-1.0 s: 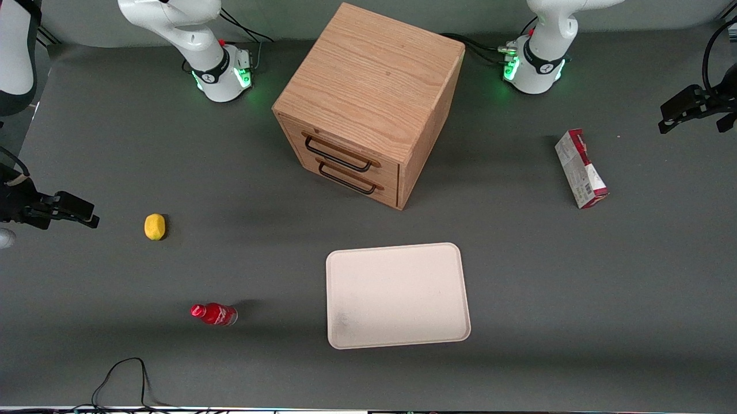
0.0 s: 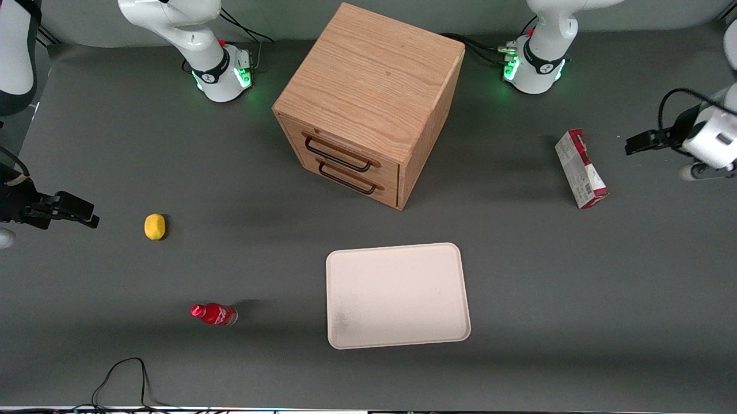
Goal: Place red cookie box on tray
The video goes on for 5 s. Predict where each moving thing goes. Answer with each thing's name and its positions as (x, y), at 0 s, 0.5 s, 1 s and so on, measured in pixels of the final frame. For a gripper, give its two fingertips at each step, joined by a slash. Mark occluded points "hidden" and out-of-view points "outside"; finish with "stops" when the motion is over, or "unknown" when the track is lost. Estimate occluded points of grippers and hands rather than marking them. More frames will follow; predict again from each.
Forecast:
red and white cookie box: (582, 169) (582, 169) (582, 169) (582, 169) (583, 168) (587, 187) (592, 206) (518, 235) (464, 276) (454, 279) (455, 281)
gripper: (628, 150)/(670, 145) (599, 168)/(631, 158) (572, 170)/(599, 159) (570, 169)/(585, 163) (579, 165)/(581, 164) (616, 176)/(619, 175) (608, 190)/(611, 190) (508, 232)/(511, 231) (459, 271)/(461, 271) (450, 275)/(454, 274) (443, 289)/(473, 285)

